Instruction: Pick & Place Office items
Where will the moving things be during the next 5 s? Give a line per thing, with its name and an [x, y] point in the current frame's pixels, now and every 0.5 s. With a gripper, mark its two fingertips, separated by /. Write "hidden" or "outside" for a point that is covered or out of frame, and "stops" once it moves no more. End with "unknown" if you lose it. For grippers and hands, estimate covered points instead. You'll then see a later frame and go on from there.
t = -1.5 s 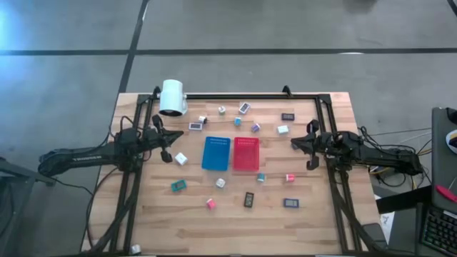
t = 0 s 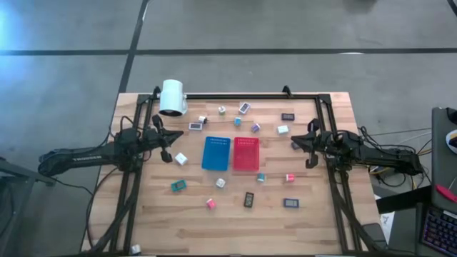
robot's right gripper: [291, 138]/[291, 138] [291, 138]/[291, 138] [291, 138]/[291, 138] [291, 138]/[291, 138] [292, 137]/[292, 137] [295, 133]/[295, 133] [288, 127]/[288, 127] [282, 122]/[282, 122] [281, 117]/[281, 117] [281, 114]/[281, 114] [280, 118]/[280, 118]

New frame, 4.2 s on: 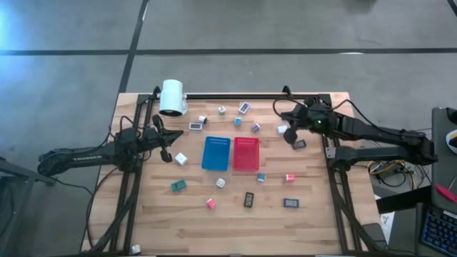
white cube charger: [283, 129] [283, 129] [283, 129] [283, 129] [283, 129] [283, 129] [282, 129] [281, 129] [280, 127] [279, 123] [279, 118]
robot's right gripper: [281, 114]/[281, 114] [281, 117]/[281, 117] [284, 119]/[284, 119] [284, 128]/[284, 128] [282, 129]/[282, 123] [281, 132]/[282, 122] [283, 136]/[282, 126] [282, 137]/[282, 130] [277, 138]/[277, 133] [276, 130]/[276, 124] [278, 124]/[278, 117]

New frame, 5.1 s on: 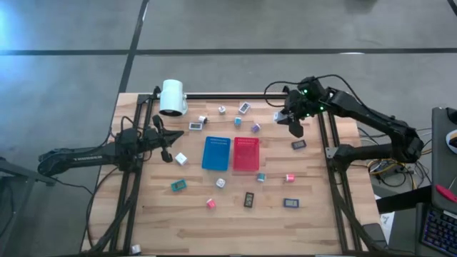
white cube charger: [278, 117] [282, 114] [286, 112] [292, 115] [297, 119] [298, 119] [297, 119] [296, 119] [298, 119] [291, 115] [265, 125]
robot's right gripper: [278, 123]/[278, 116] [280, 117]/[281, 111] [284, 118]/[285, 112] [293, 124]/[293, 117] [295, 126]/[295, 120] [292, 126]/[293, 120] [291, 125]/[293, 119] [291, 124]/[293, 118] [293, 122]/[295, 116] [286, 119]/[288, 113] [259, 129]/[260, 122]

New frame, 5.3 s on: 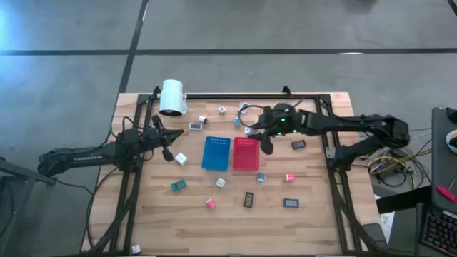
white cube charger: [250, 131] [248, 140] [245, 148] [244, 154] stops
robot's right gripper: [248, 137]/[249, 130] [244, 150]/[244, 143] [244, 158]/[244, 151] [245, 161]/[245, 154] [245, 160]/[245, 152] [244, 157]/[244, 148] [241, 146]/[242, 136] [256, 139]/[256, 137] [267, 138]/[267, 138] [275, 139]/[275, 139] [287, 139]/[287, 139]

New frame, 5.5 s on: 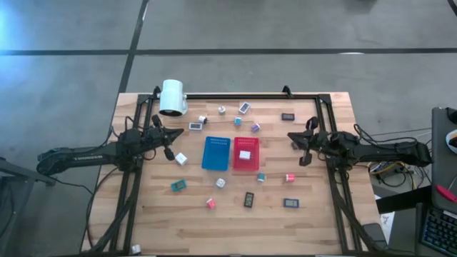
robot's left gripper: [184, 130]/[184, 130] [184, 129]/[184, 130] [183, 128]/[183, 128] [177, 118]/[178, 118] [190, 108]/[190, 108] [201, 112]/[201, 112] [199, 119]/[199, 119] [195, 119]/[195, 119] [195, 118]/[196, 119] [194, 120]/[194, 121] [194, 121]/[194, 130]

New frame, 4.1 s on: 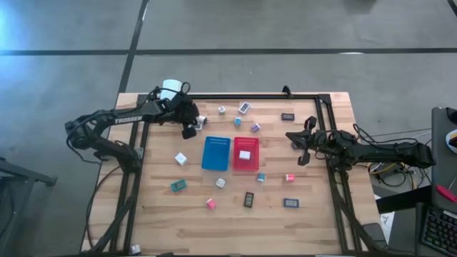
white digital thermometer: [196, 126] [196, 126] [196, 126] hidden hidden hidden hidden hidden [195, 117] [190, 119] [184, 127]
robot's left gripper: [195, 118]/[195, 119] [194, 121]/[194, 123] [194, 120]/[194, 131] [195, 123]/[194, 134] [196, 125]/[195, 133] [197, 127]/[196, 132] [195, 119]/[194, 125] [197, 116]/[197, 122] [195, 114]/[196, 120] [189, 117]/[191, 124] [186, 127]/[186, 134]

